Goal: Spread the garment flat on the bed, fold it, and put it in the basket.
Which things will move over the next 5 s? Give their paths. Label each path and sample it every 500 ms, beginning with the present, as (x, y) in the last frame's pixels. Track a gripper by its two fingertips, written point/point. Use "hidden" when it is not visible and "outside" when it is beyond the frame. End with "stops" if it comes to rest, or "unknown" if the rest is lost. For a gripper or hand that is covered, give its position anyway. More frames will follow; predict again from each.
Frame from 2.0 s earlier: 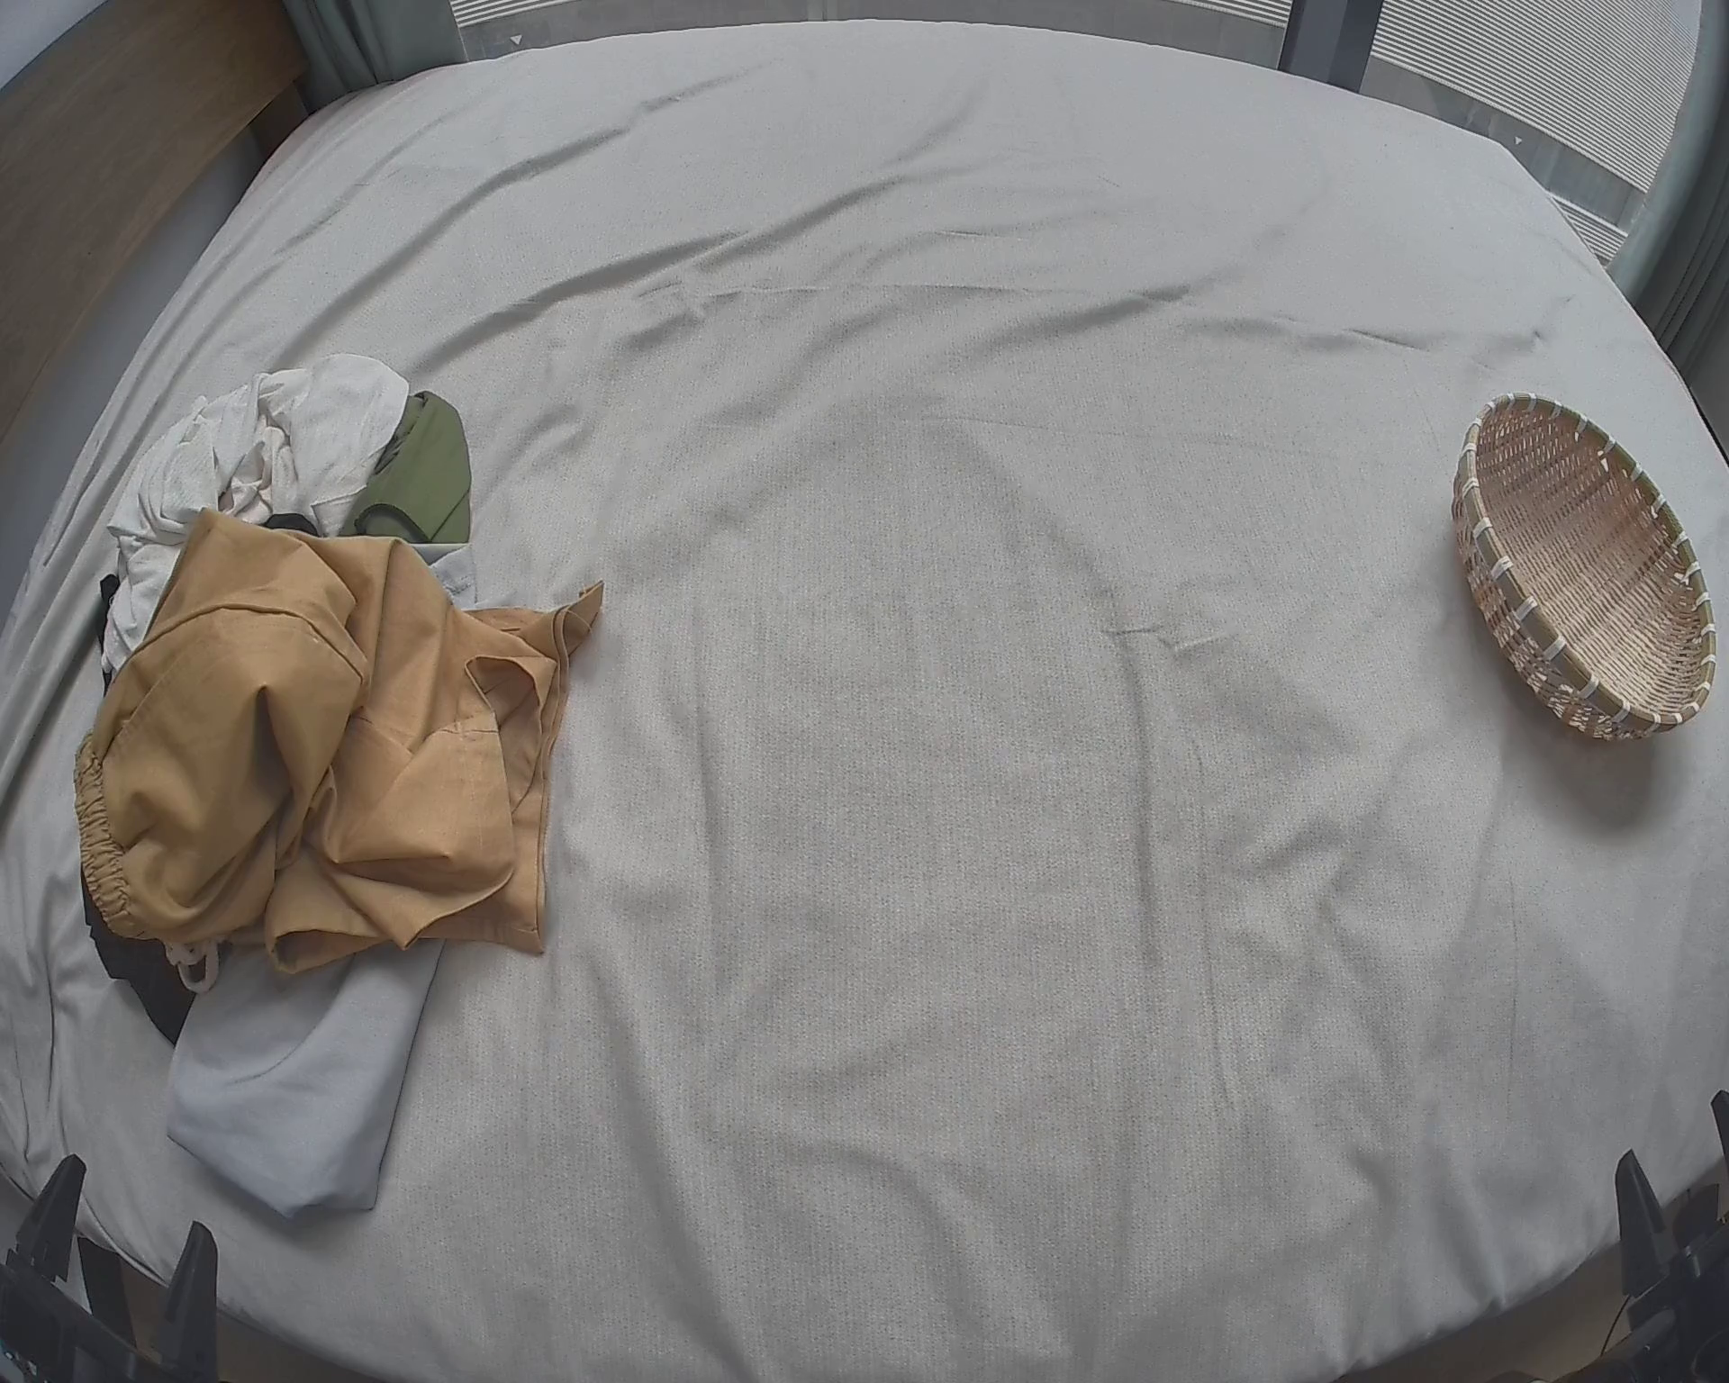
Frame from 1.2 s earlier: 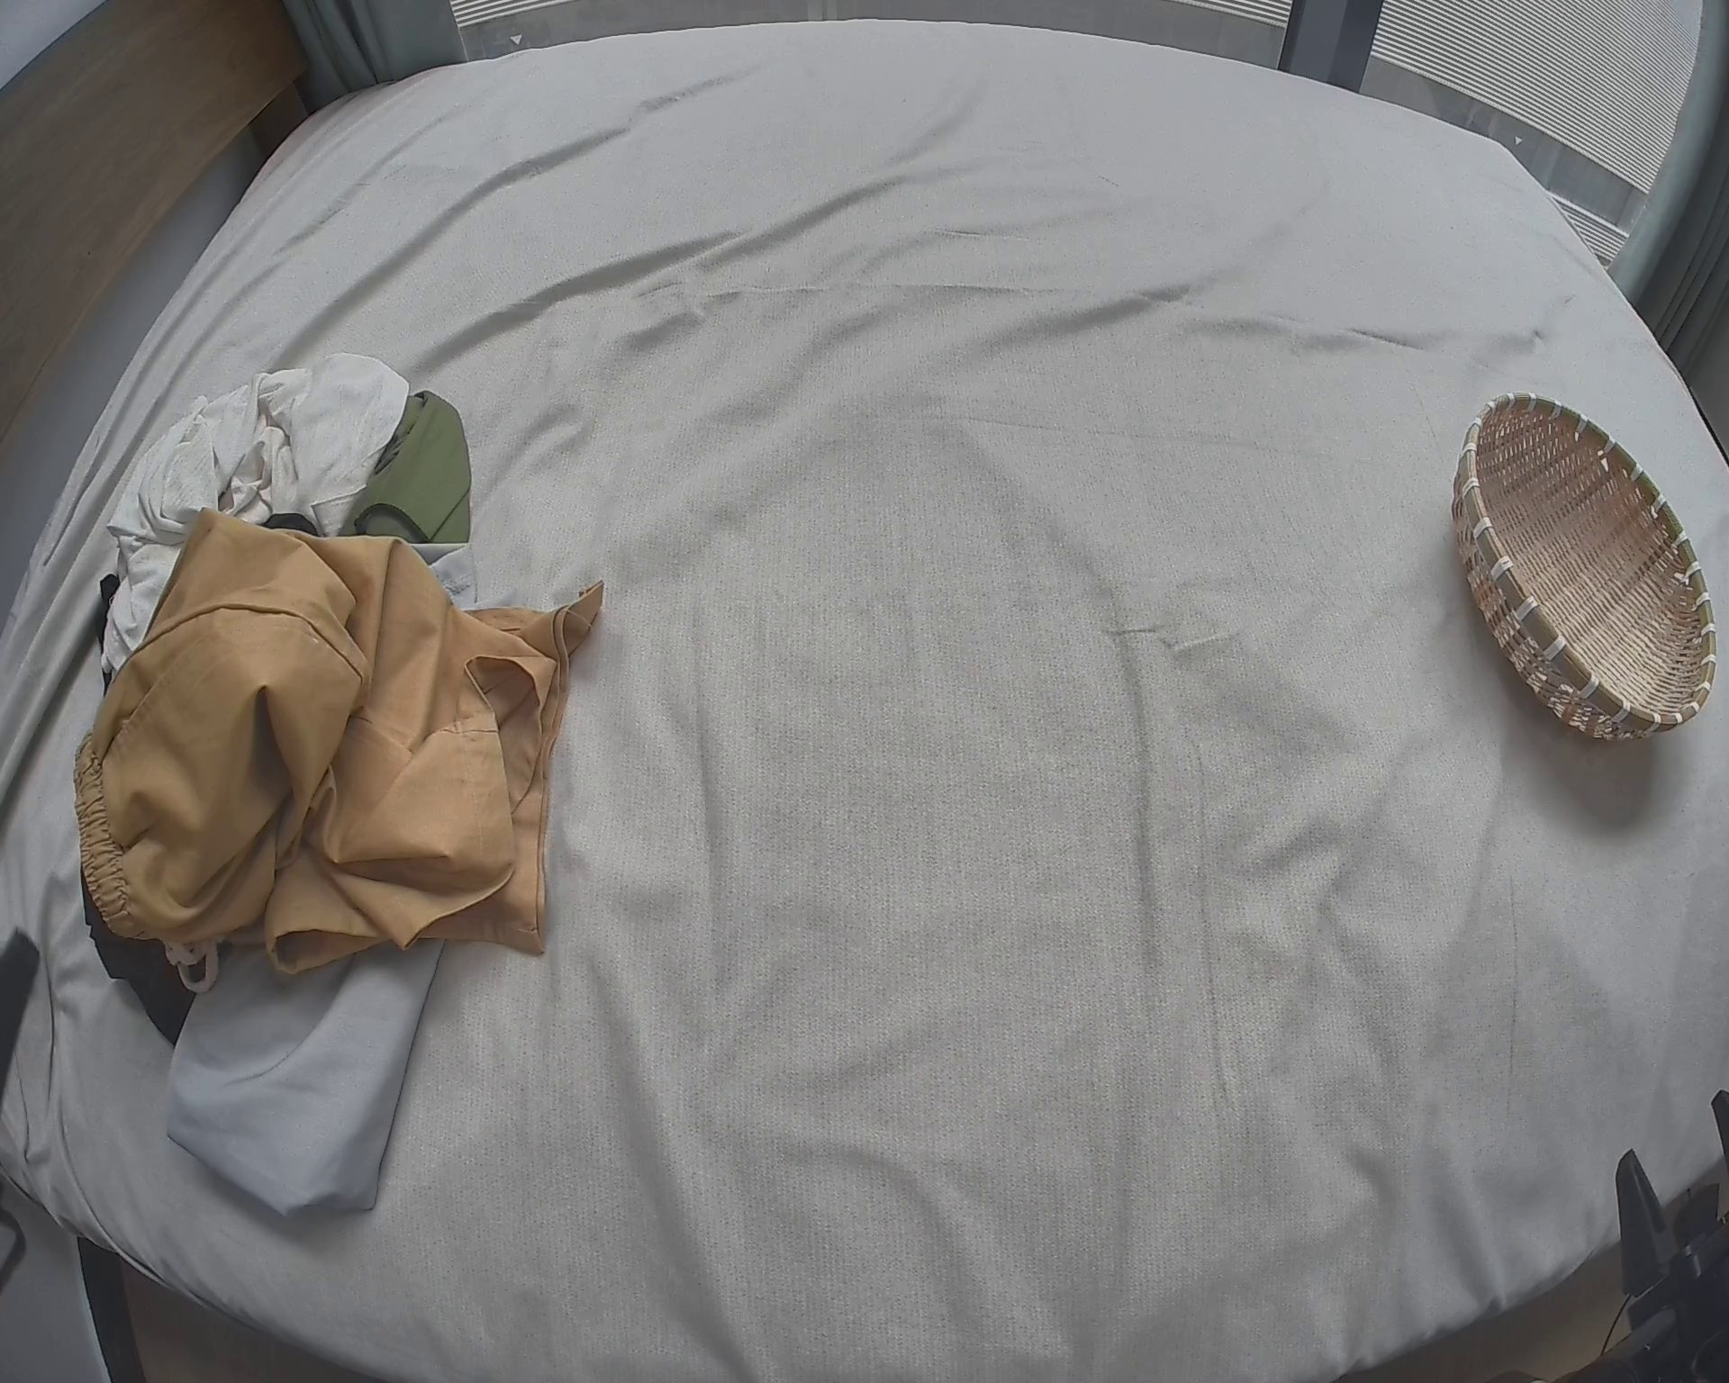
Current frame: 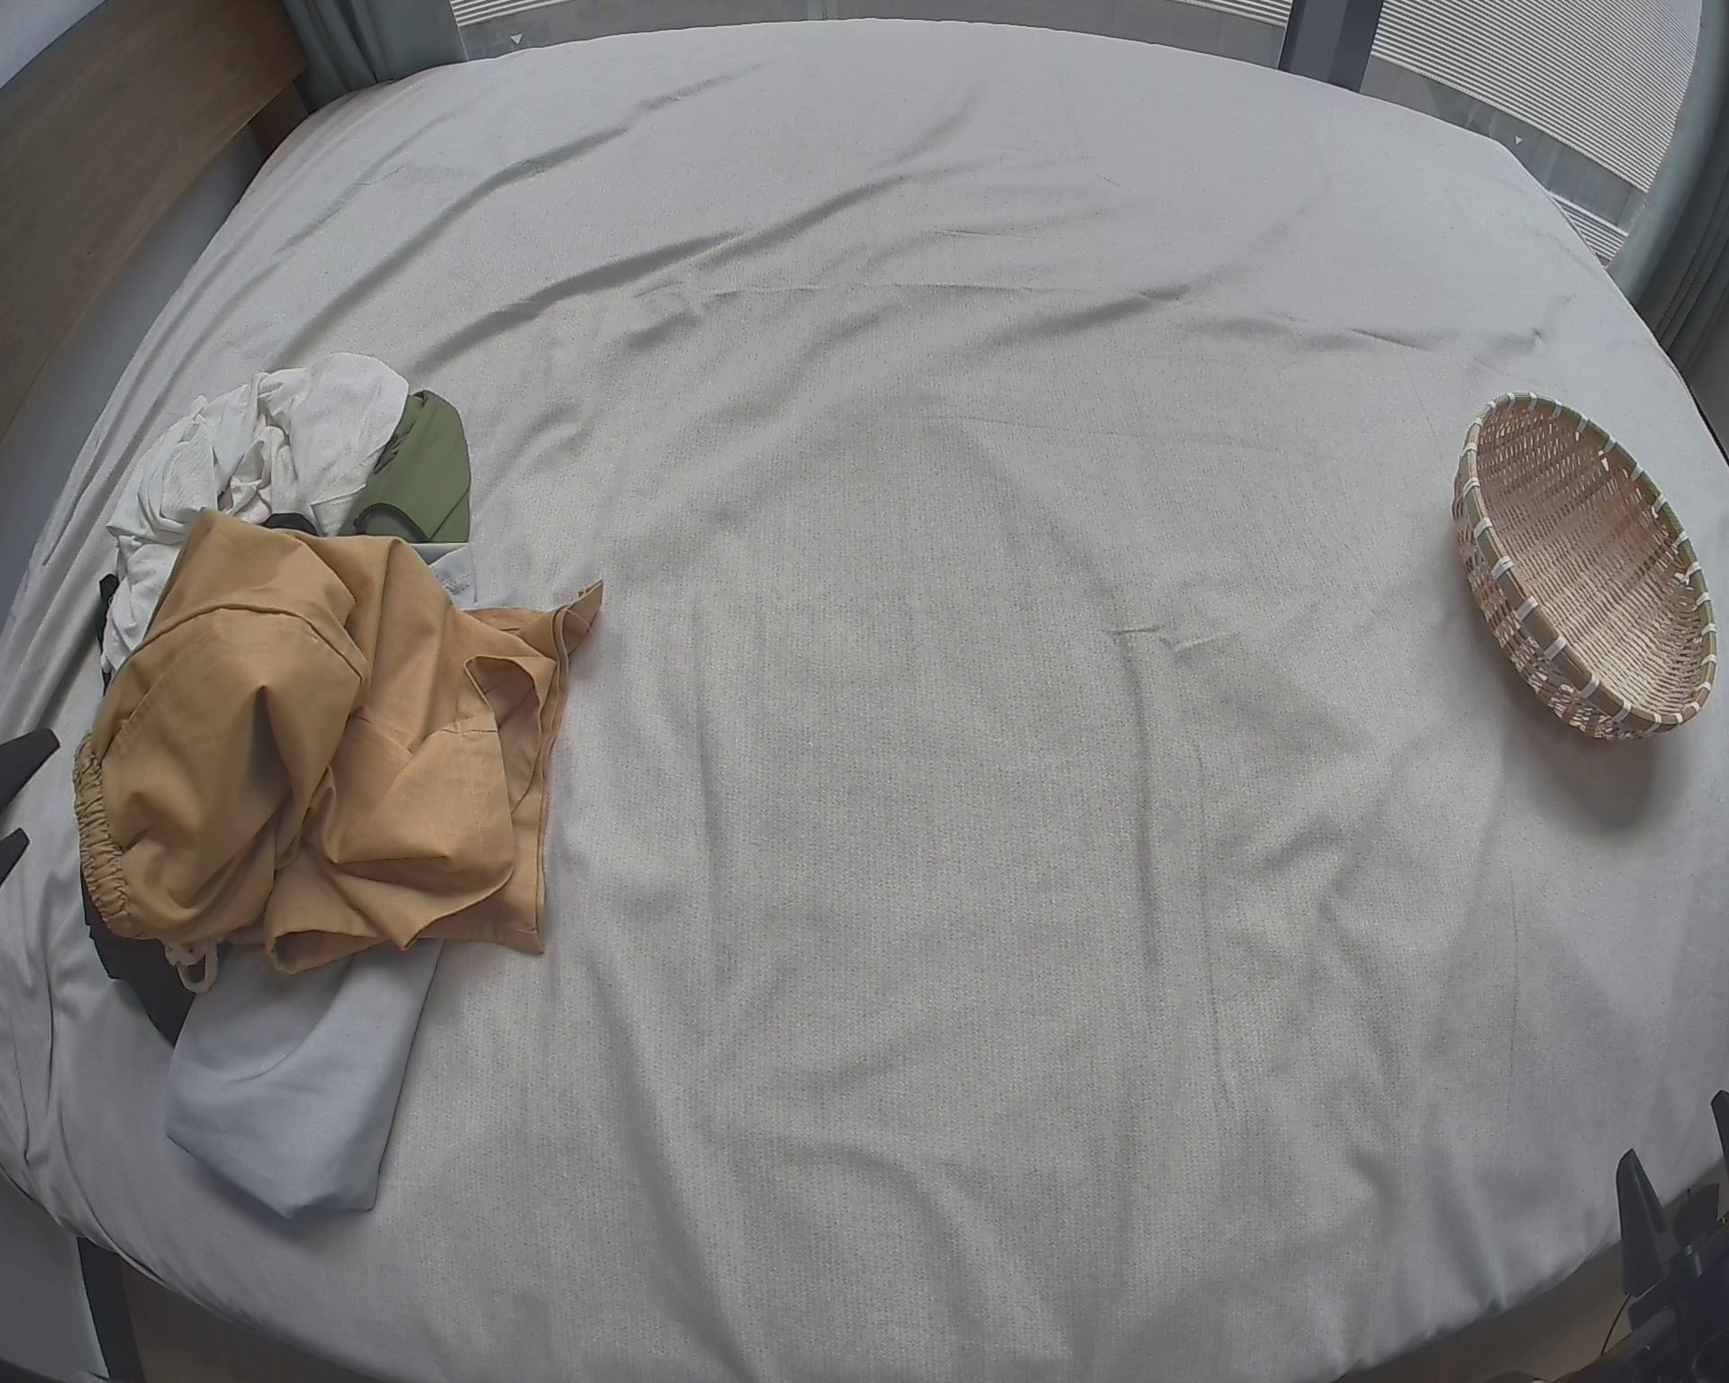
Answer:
tan drawstring shorts: (324, 746) (326, 746) (325, 741) (326, 740) (327, 737) (322, 690) (348, 587) (524, 525) (824, 432) (797, 459) (786, 446)
robot's left gripper: (27, 836)/(53, 745) (117, 792)/(121, 671) (134, 687)/(115, 543) (142, 719)/(154, 625) (154, 693)/(155, 688) (160, 516)/(157, 507) (223, 175)/(218, 161) (608, 17)/outside outside outside outside

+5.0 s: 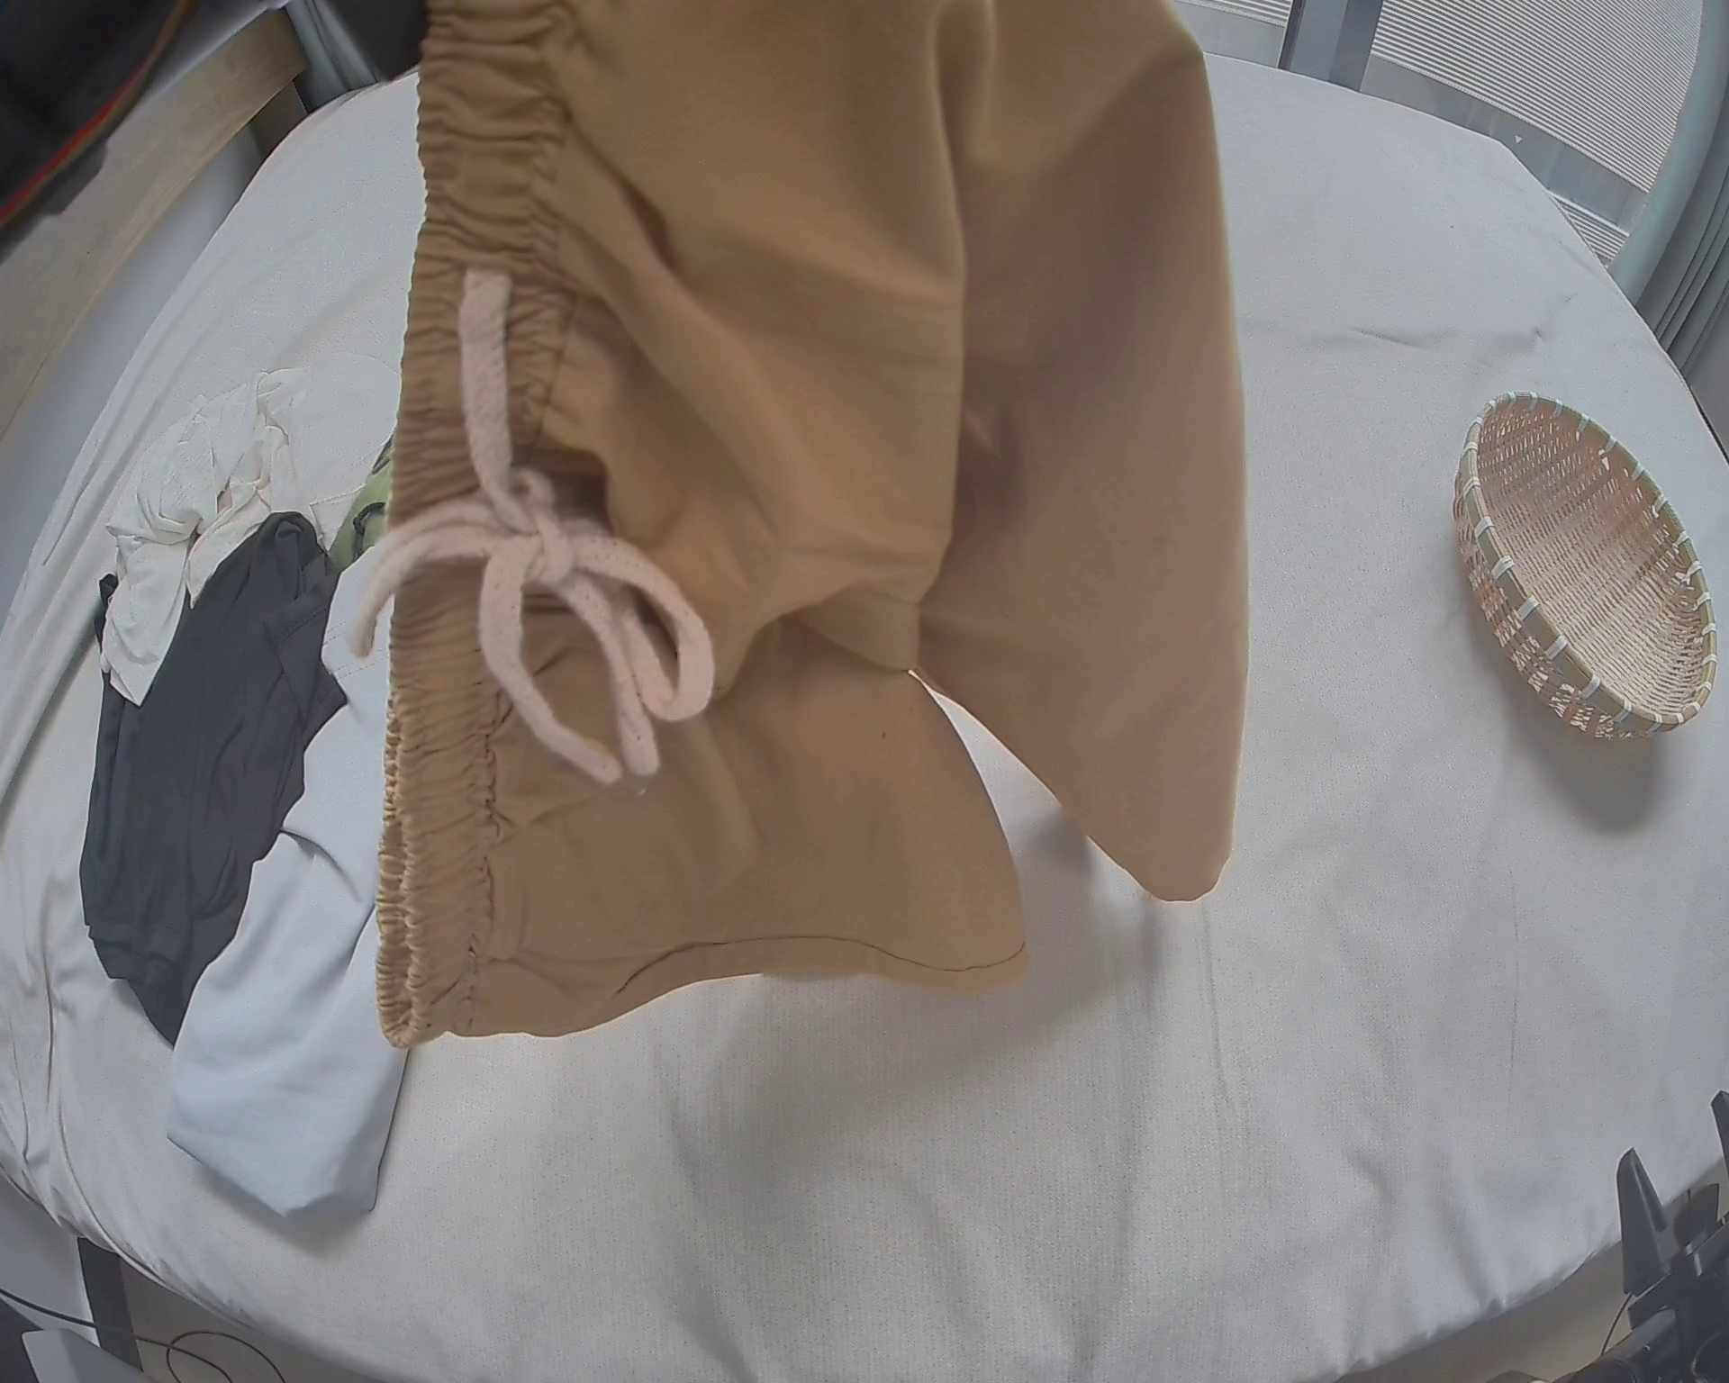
tan drawstring shorts: (786, 446) (797, 449) (809, 452) (816, 450) (820, 443) (830, 452) (867, 540) (879, 707) (882, 731) (885, 755) (886, 768)
robot's left gripper: outside outside outside outside outside outside outside (645, 385)/(649, 375) (608, 505)/(612, 496) (585, 528)/(589, 520) (576, 547)/(579, 540)
robot's right gripper: (1639, 1144)/(1724, 1090) outside (1642, 841)/(1649, 827) (1310, 849)/(1367, 844) (1149, 837)/(1226, 823) (1195, 798)/(1198, 797) (1416, 736)/(1418, 736) (1314, 1034)/(1327, 1022) (1308, 892)/(1361, 875) (1290, 846)/(1355, 851) (1281, 805)/(1342, 814)

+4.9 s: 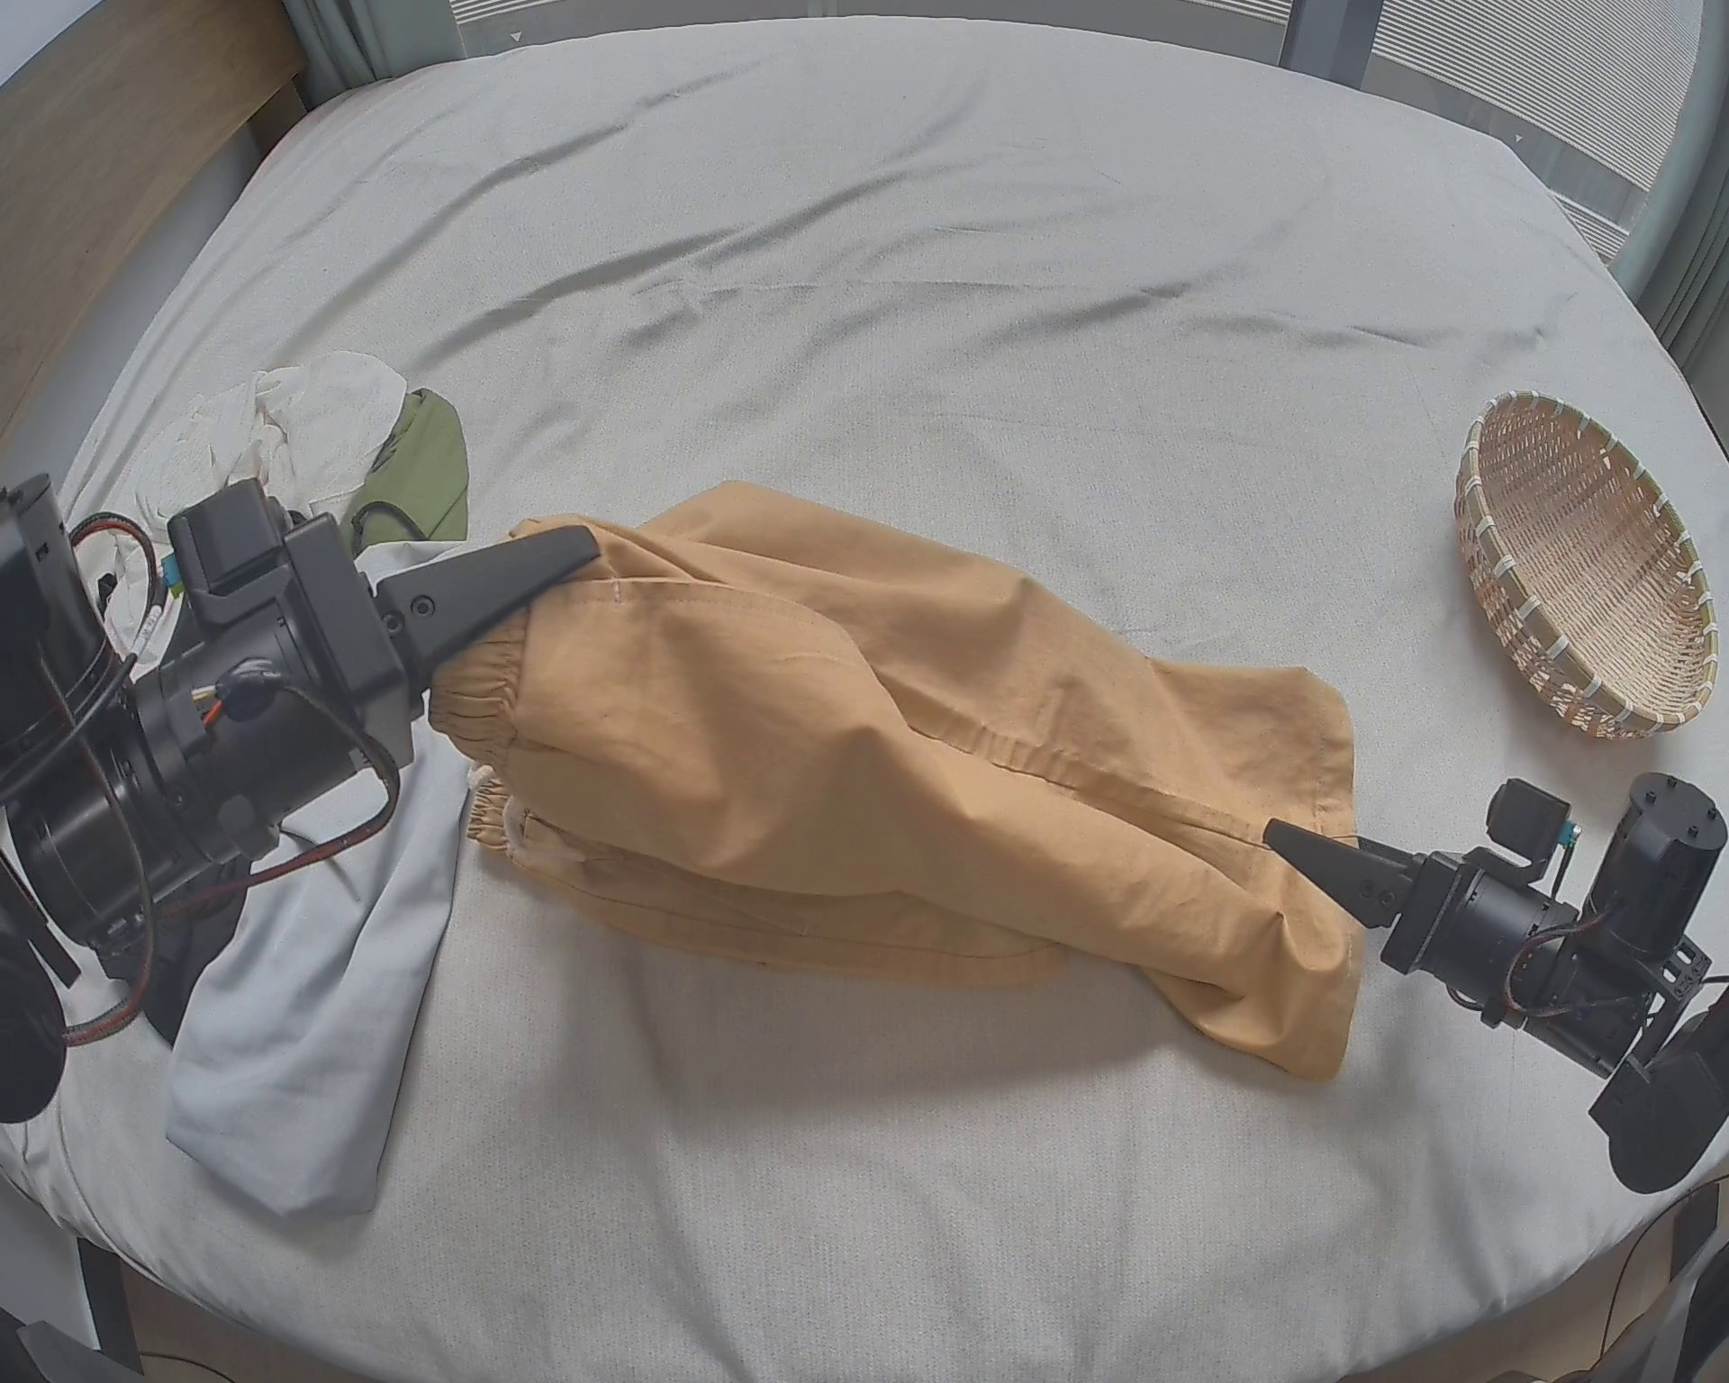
tan drawstring shorts: (889, 770) (877, 763) (873, 759) (880, 761) (883, 762) (873, 764) (871, 757) (859, 705) (829, 585) (821, 483) (846, 407)
robot's left gripper: (579, 548)/(583, 540) (547, 513)/(550, 505) (542, 515)/(544, 507) (540, 532)/(543, 524) (532, 531)/(534, 523) (532, 531)/(534, 523) (531, 527)/(534, 519) (481, 311)/(480, 300) (384, 116)/(380, 103) (280, 2)/outside outside
robot's right gripper: (1281, 810)/(1342, 818) (1253, 829)/(1315, 832) (1204, 820)/(1271, 825) (1264, 786)/(1267, 787) (1312, 796)/(1318, 799) (1232, 810)/(1282, 821) (1250, 808)/(1253, 808) (1341, 729)/(1342, 729) (1501, 580)/(1501, 582) (1667, 247)/(1666, 252) outside

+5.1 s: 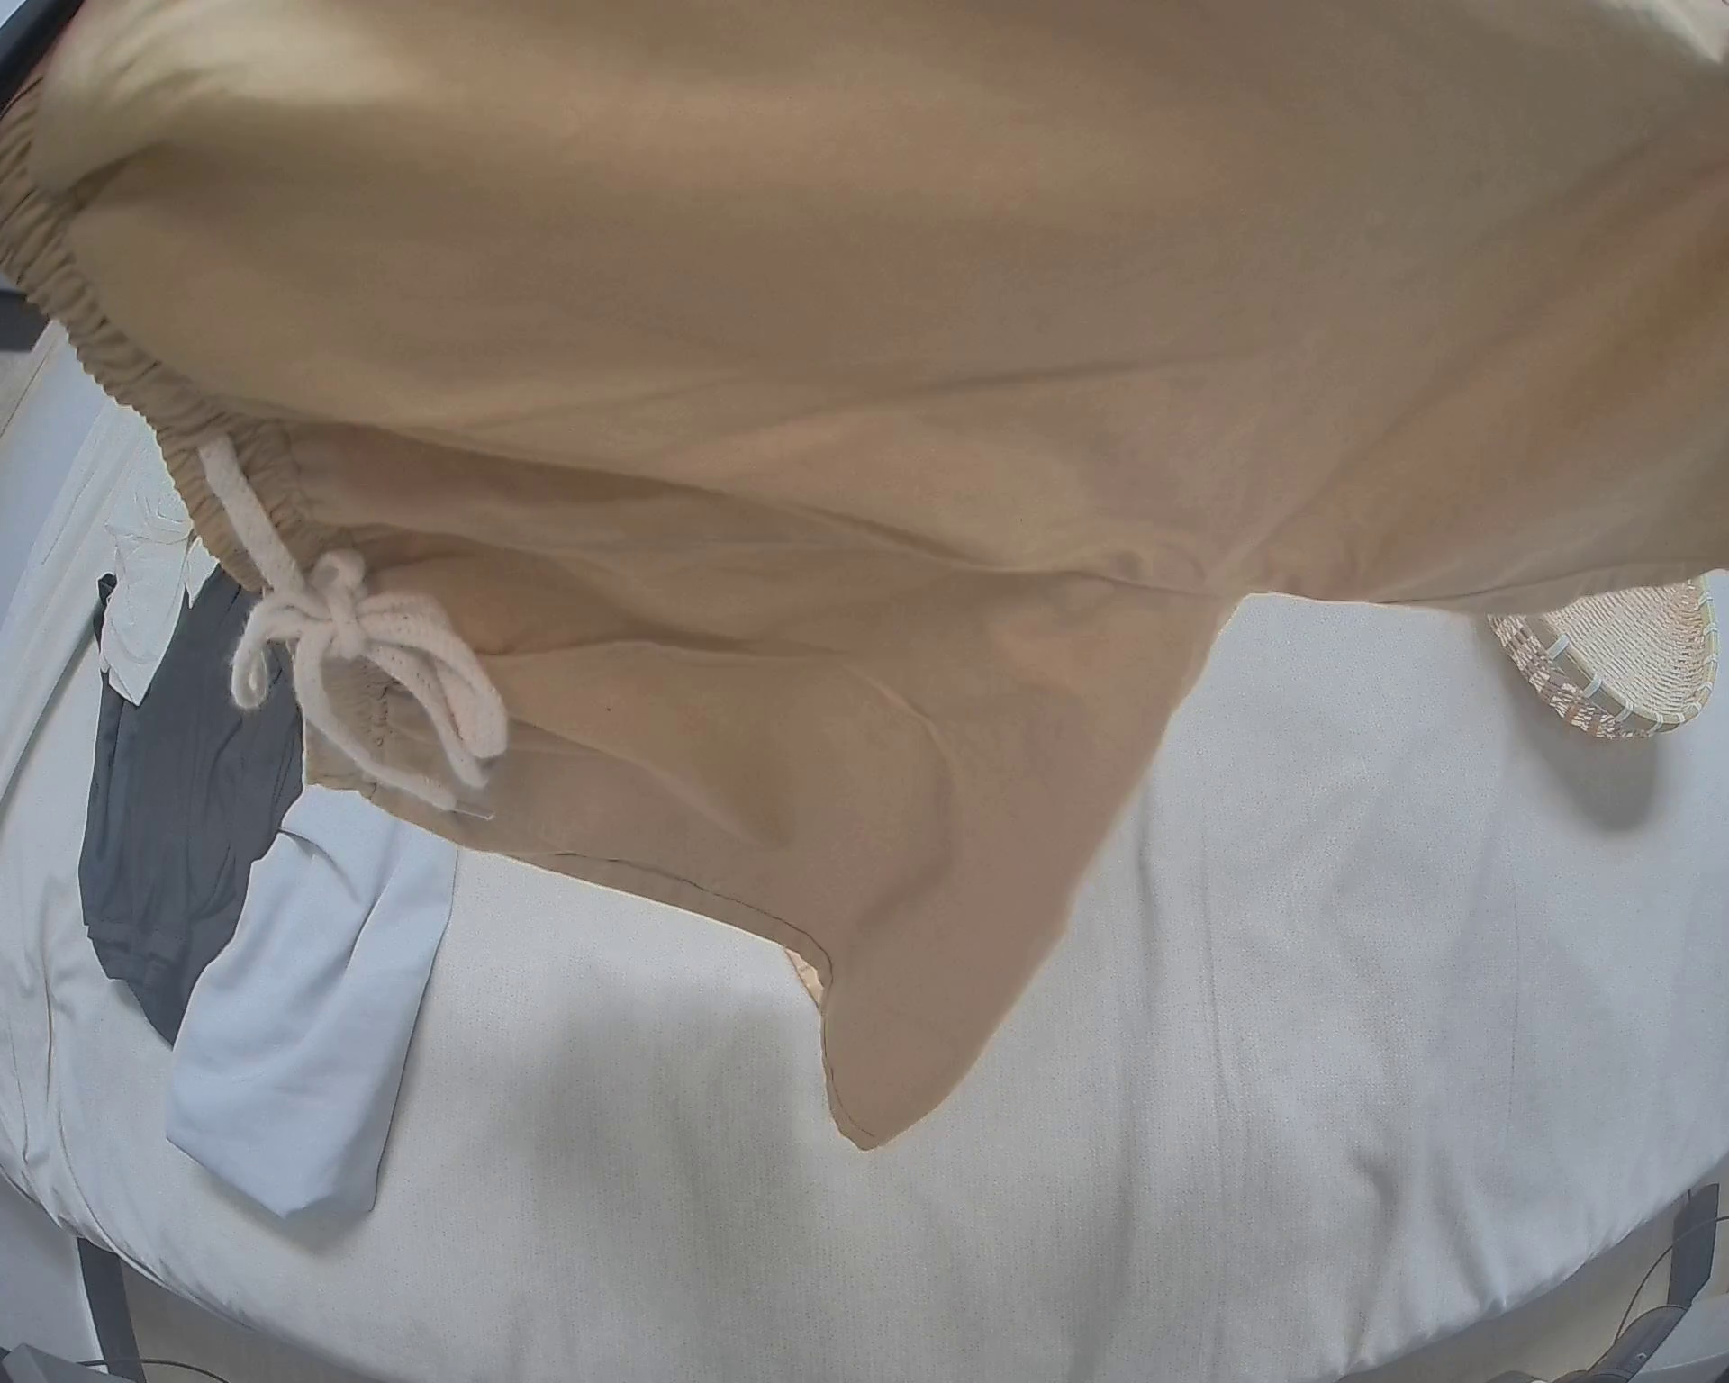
tan drawstring shorts: (851, 392) (870, 440) (862, 548) (865, 602) (876, 606) (878, 629) (860, 676) (851, 713) (853, 727) stops
robot's left gripper: outside outside (156, 276)/(144, 262) (270, 224)/(264, 210) (458, 173)/(458, 162) (530, 180)/(532, 171) (536, 242)/(551, 188) (506, 358)/(542, 238) (411, 500)/(451, 379) (350, 555)/(352, 417) (302, 523)/(270, 366)
robot's right gripper: outside outside outside (1643, 337)/(1643, 341) (1514, 314)/(1515, 318) (1435, 304)/(1436, 308) (1371, 292)/(1393, 325) (1344, 454)/(1396, 523) (1273, 640)/(1332, 678) (1190, 698)/(1261, 715) (1148, 719)/(1182, 723)

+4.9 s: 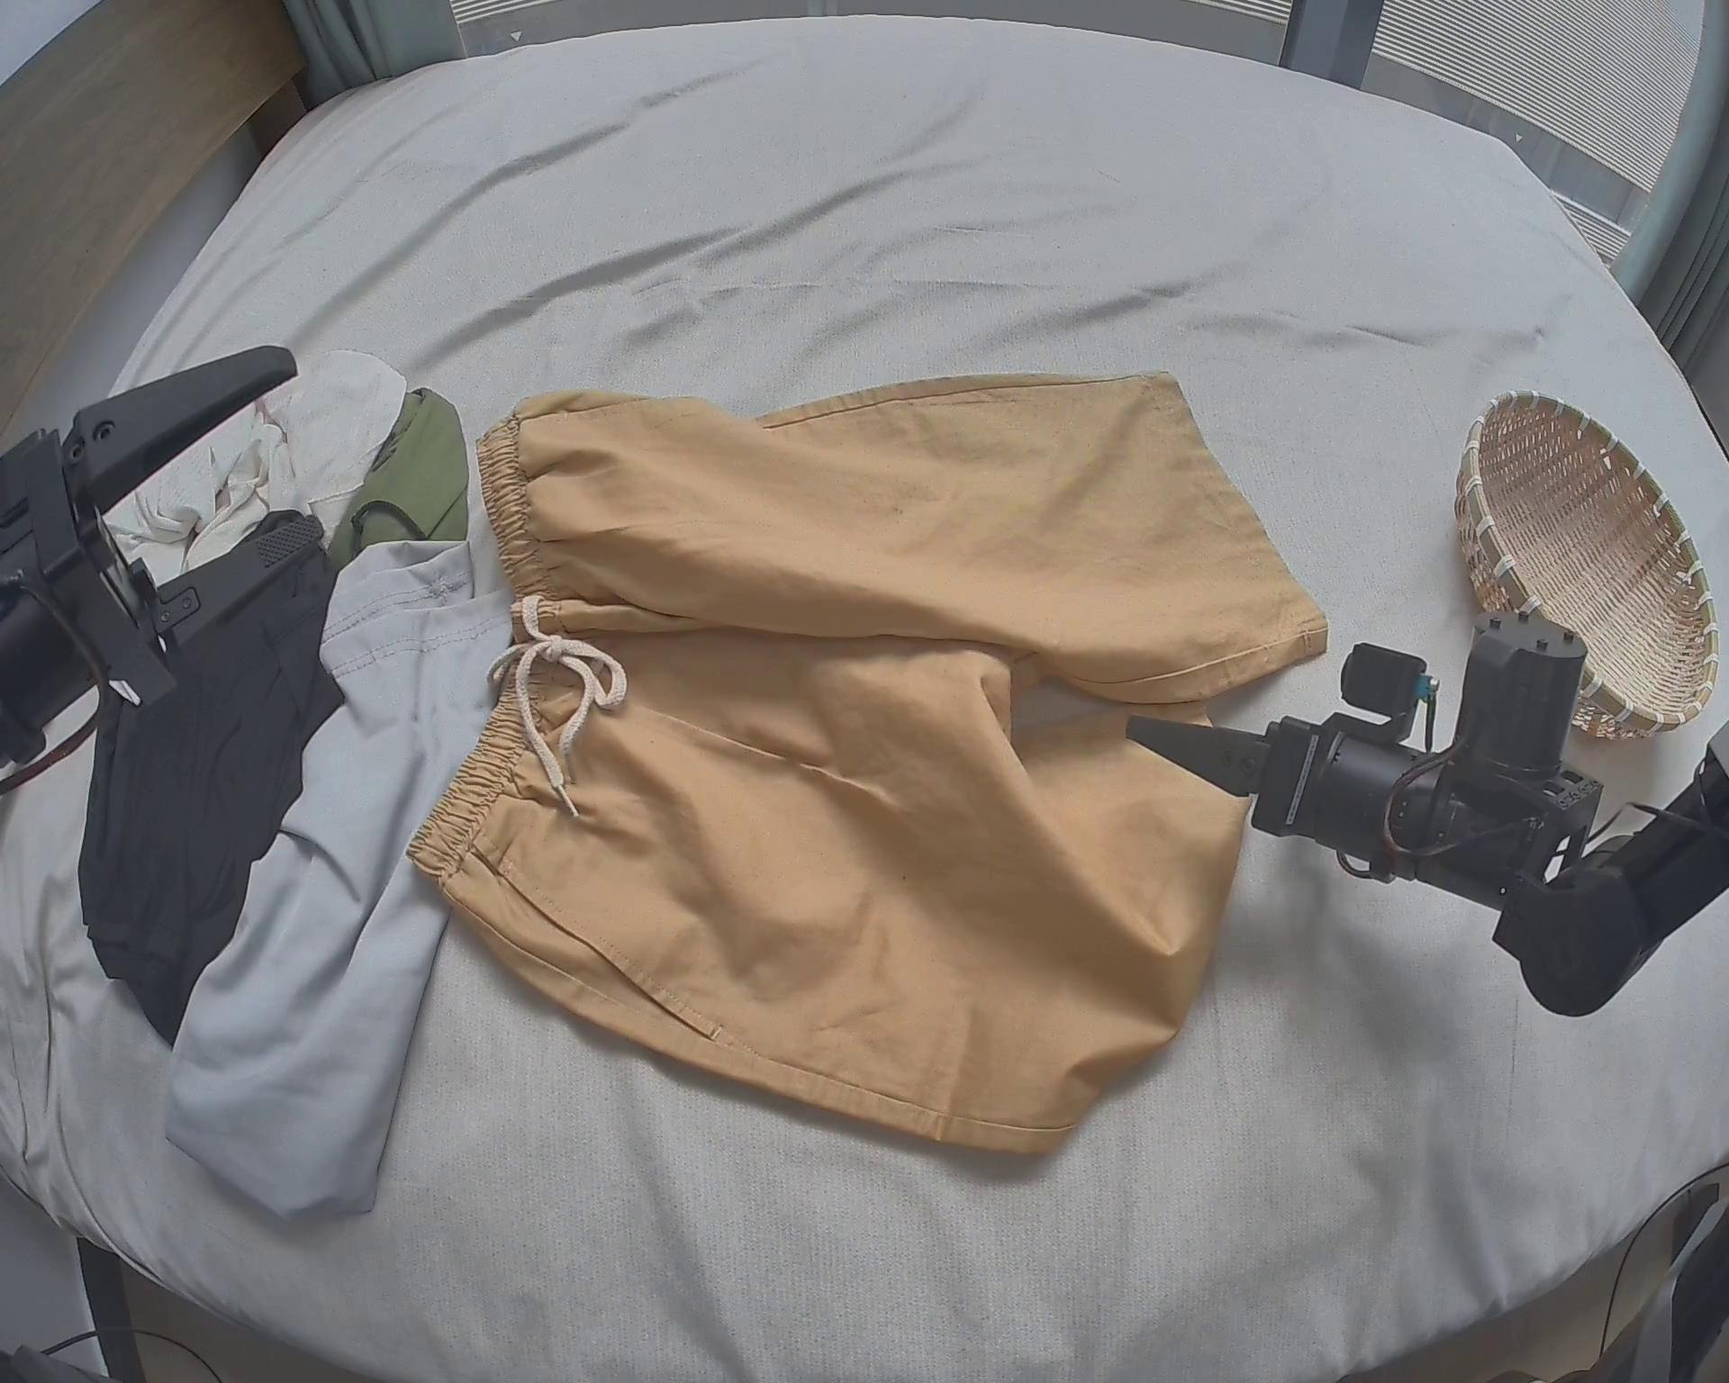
tan drawstring shorts: (854, 729) (860, 729) (892, 725) (893, 715) (873, 691) (889, 705) (891, 708) (893, 711) (902, 721) stops
robot's left gripper: (305, 517)/(275, 360) (303, 547)/(271, 394) (301, 543)/(267, 393) (307, 553)/(276, 406) (314, 549)/(284, 411) (322, 568)/(295, 434) (322, 582)/(294, 451) (322, 588)/(293, 458) (320, 595)/(292, 466) (320, 595)/(291, 465) (359, 798)/(374, 750)
robot's right gripper: (1137, 715)/(1199, 725) (1201, 723)/(1205, 724) (1359, 663)/(1362, 664) (1315, 570)/(1319, 571) (1242, 500)/(1247, 502) (1258, 505)/(1340, 544) (1297, 733)/(1374, 751) (1202, 750)/(1275, 760) (1250, 790)/(1307, 798) (1384, 887)/(1411, 905) (1469, 861)/(1505, 882)

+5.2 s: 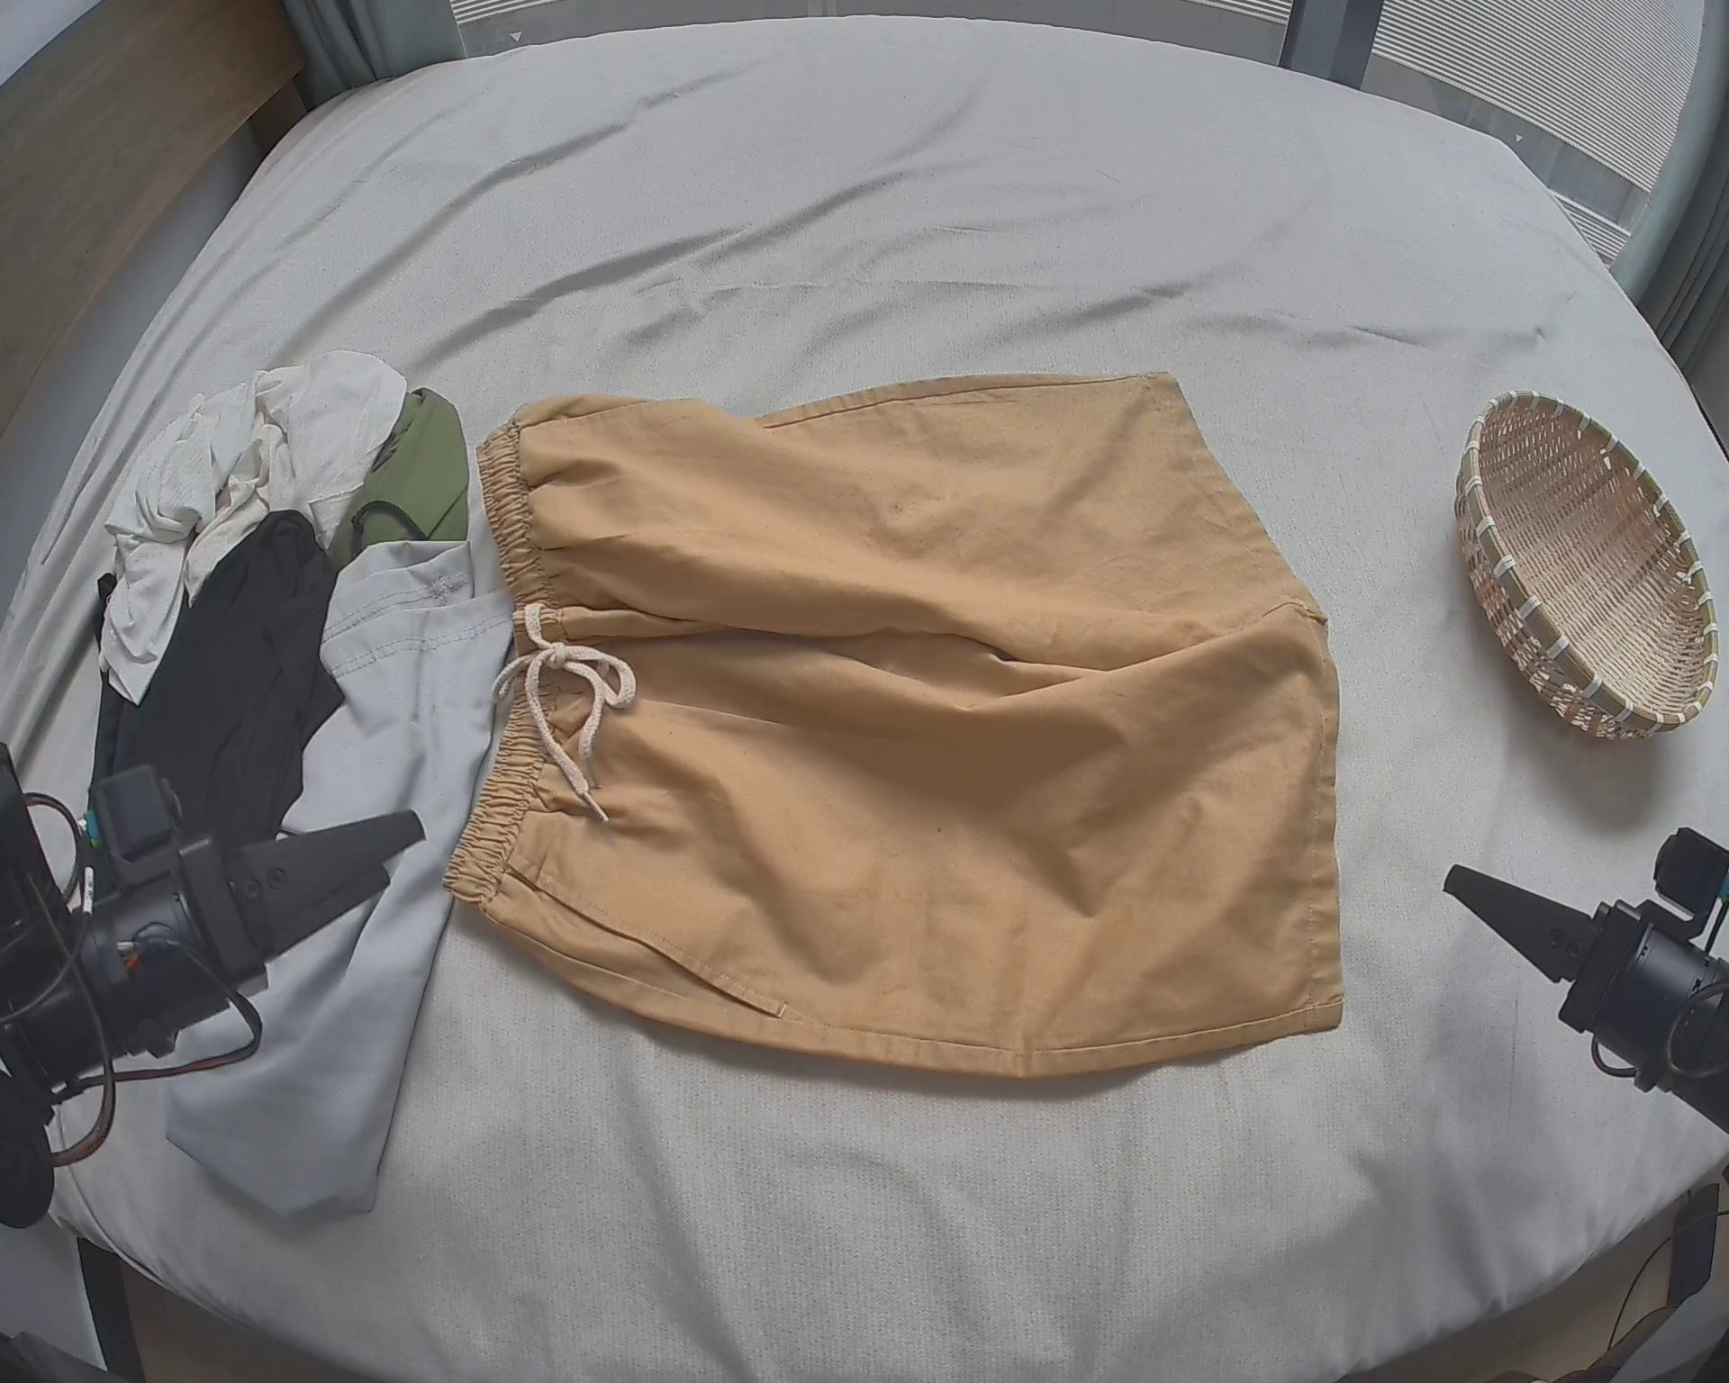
tan drawstring shorts: (908, 732) (908, 732) (908, 732) (908, 732) (906, 732) (914, 754) (928, 790) (942, 826) (948, 861) (943, 842) (932, 697)
robot's left gripper: (386, 883)/(418, 839) (440, 942)/(489, 893) (467, 894)/(515, 845) (508, 861)/(513, 857) (489, 831)/(493, 827) (486, 839)/(490, 835) (500, 954)/(504, 951) (498, 1092)/(504, 1090) (481, 1162)/(486, 1162) (454, 1114)/(458, 1114) (376, 758)/(378, 754)
robot's right gripper: (1462, 865)/(1499, 883) (1457, 868)/(1495, 885) (1453, 868)/(1492, 885) (1404, 898)/(1450, 911) (1288, 971)/(1359, 969) (1289, 981)/(1293, 981) (1338, 1063)/(1343, 1063) (1393, 1086)/(1397, 1085) (1417, 1143)/(1422, 1142) (1470, 990)/(1474, 989) (1537, 465)/(1540, 469)

